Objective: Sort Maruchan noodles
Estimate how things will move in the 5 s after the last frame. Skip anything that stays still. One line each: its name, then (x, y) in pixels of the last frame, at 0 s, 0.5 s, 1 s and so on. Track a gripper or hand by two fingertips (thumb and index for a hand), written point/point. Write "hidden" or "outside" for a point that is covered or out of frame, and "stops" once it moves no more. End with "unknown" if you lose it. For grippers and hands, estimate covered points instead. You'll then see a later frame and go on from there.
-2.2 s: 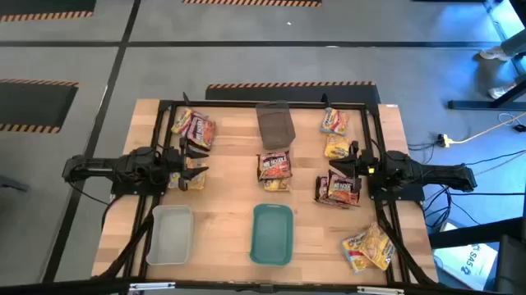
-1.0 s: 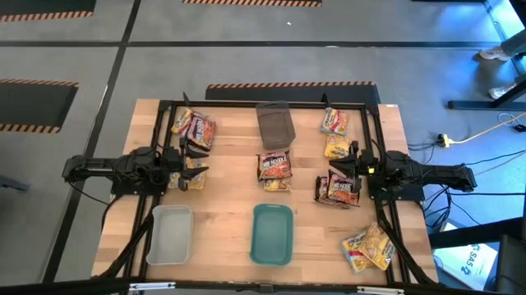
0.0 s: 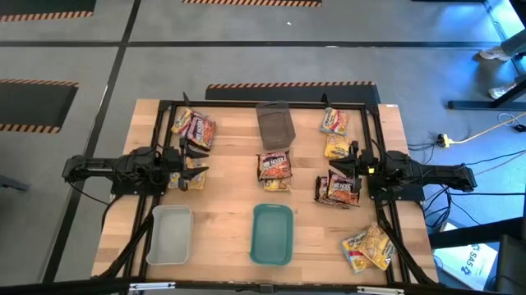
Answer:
robot's left gripper: (209, 157)/(209, 168) (208, 154)/(209, 165) (200, 142)/(201, 153) (195, 129)/(198, 137) (201, 134)/(204, 141) (220, 138)/(224, 146) (236, 148)/(240, 157) (246, 157)/(250, 165) (258, 166)/(262, 172) (260, 168)/(264, 174) (267, 167)/(271, 174)
robot's right gripper: (329, 163)/(329, 163) (329, 163)/(329, 162) (333, 152)/(333, 152) (326, 148)/(327, 148) (316, 147)/(316, 146) (301, 156)/(304, 151) (294, 157)/(299, 149) (291, 161)/(296, 154) (289, 165)/(294, 160) (280, 171)/(284, 165) (280, 171)/(283, 166)

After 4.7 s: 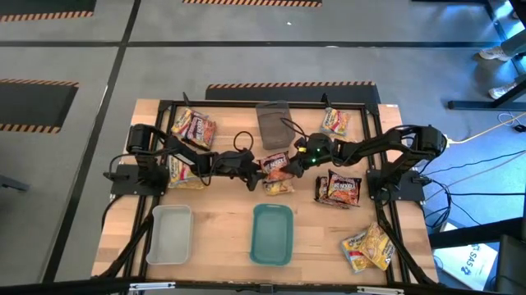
black and orange Fire Noodle packet: (276, 167) (277, 167) (279, 165) (284, 157) (286, 153) (285, 153) (281, 153) (276, 152) (273, 152) (270, 154) (270, 161)
robot's left gripper: (265, 168)/(268, 175) (268, 166)/(271, 174) (268, 166)/(271, 174) (270, 158)/(271, 167) (274, 157)/(274, 171) (266, 151)/(269, 165) (271, 153)/(273, 167) (272, 150)/(274, 164) (273, 155)/(274, 163) (271, 157)/(272, 164) (268, 164)/(269, 172)
robot's right gripper: (280, 170)/(284, 165) (280, 171)/(283, 167) (281, 169)/(282, 166) (289, 159)/(289, 154) (288, 158)/(289, 154) (288, 159)/(288, 154) (282, 159)/(282, 154) (276, 160)/(275, 154) (273, 159)/(272, 153) (278, 164)/(277, 150) (288, 154)/(289, 139)

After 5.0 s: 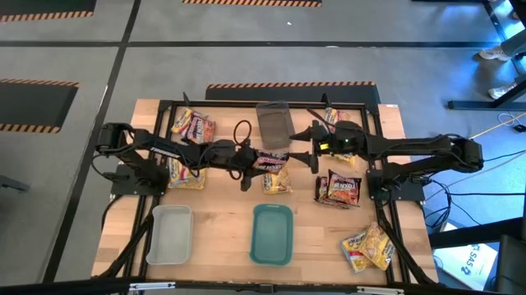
black and orange Fire Noodle packet: (270, 161) (268, 164) (268, 163) (268, 162) (269, 150) (272, 119) (274, 106) (274, 109) (274, 112) stops
robot's left gripper: (268, 164)/(269, 172) (268, 166)/(268, 173) (267, 165)/(267, 172) (267, 162)/(268, 170) (254, 157)/(256, 167) (247, 163)/(248, 174) stops
robot's right gripper: (288, 154)/(289, 139) (275, 157)/(275, 143) (266, 168)/(264, 154) (264, 169)/(262, 162) (268, 161)/(267, 155) (276, 117)/(277, 112) (272, 100)/(272, 96) (270, 108)/(270, 104) (271, 112)/(271, 108) (272, 115)/(272, 111) (275, 114)/(275, 105)

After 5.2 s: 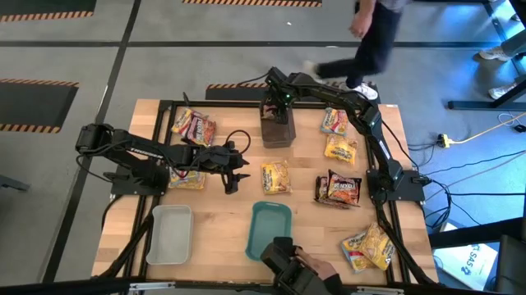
black and pink Fire Noodle packet: (332, 192) (332, 192) (332, 192) (332, 192) (332, 192) (332, 192) (332, 192) (331, 190) (330, 186) (328, 181) (327, 179)
human hand: (293, 257)/(297, 249) (302, 265)/(303, 257) outside outside outside outside outside outside outside outside outside
robot's left gripper: (249, 164)/(250, 175) (251, 164)/(252, 174) (251, 164)/(252, 175) (251, 165)/(253, 176) (259, 163)/(260, 174) (289, 173)/(290, 184) (311, 179)/(314, 188) (321, 185)/(326, 193) (322, 182)/(326, 190) (322, 181)/(327, 189) (326, 180)/(330, 186)
robot's right gripper: (276, 114)/(276, 104) (280, 112)/(281, 102) (292, 118)/(293, 109) (313, 136)/(315, 125) (334, 163)/(338, 153) (346, 188)/(350, 178) (355, 202)/(359, 191) (354, 207)/(358, 196) (346, 210)/(350, 200) (334, 211)/(337, 200) (334, 211)/(337, 200)

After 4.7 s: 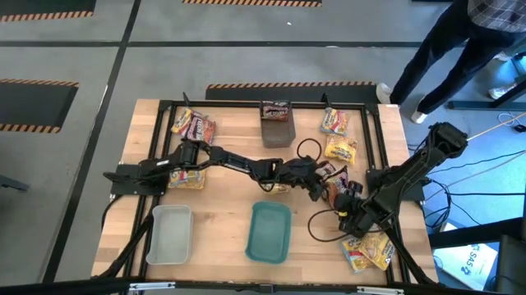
black and orange Fire Noodle packet: (339, 188) (338, 190) (337, 191) (337, 197) (336, 206) (335, 213) (335, 215) (339, 215) (339, 215) (338, 213) (323, 200)
robot's left gripper: (325, 178)/(330, 185) (325, 181)/(330, 187) (327, 185)/(328, 187) (328, 189)/(328, 189) (328, 198)/(328, 198) (329, 204)/(329, 205) (330, 205)/(330, 205) (333, 204)/(333, 204) (333, 201)/(333, 203) (302, 196)/(302, 203) (280, 193)/(280, 200)
robot's right gripper: (334, 211)/(337, 200) (331, 213)/(333, 202) (329, 212)/(331, 201) (333, 214)/(335, 203) (347, 215)/(349, 204) (351, 218)/(353, 208) (345, 223)/(347, 209) (341, 221)/(341, 208) (341, 215)/(341, 211) (337, 214)/(337, 211) (321, 202)/(322, 199)

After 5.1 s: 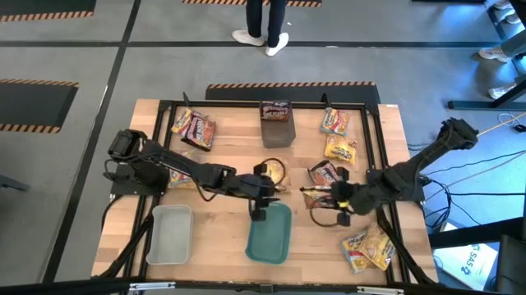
black and orange Fire Noodle packet: (320, 197) (307, 187) (301, 183) (297, 182) (297, 182) (301, 179) (307, 175) (307, 166) (298, 149) (290, 133) (279, 116)
robot's left gripper: (280, 191)/(280, 198) (288, 176)/(289, 188) (297, 173)/(299, 188) (297, 173)/(298, 186) (297, 177)/(297, 184) (298, 179)/(298, 186) (303, 169)/(304, 176) (306, 165)/(306, 173) (299, 165)/(300, 173) (262, 155)/(263, 163) (249, 148)/(250, 156)
robot's right gripper: (318, 199)/(319, 196) (310, 188)/(310, 185) (303, 187)/(303, 183) (299, 186)/(299, 182) (299, 186)/(299, 183) (319, 185)/(319, 173) (313, 186)/(312, 173) (306, 184)/(305, 171) (306, 177)/(306, 173) (301, 150)/(302, 146) (285, 116)/(285, 112)

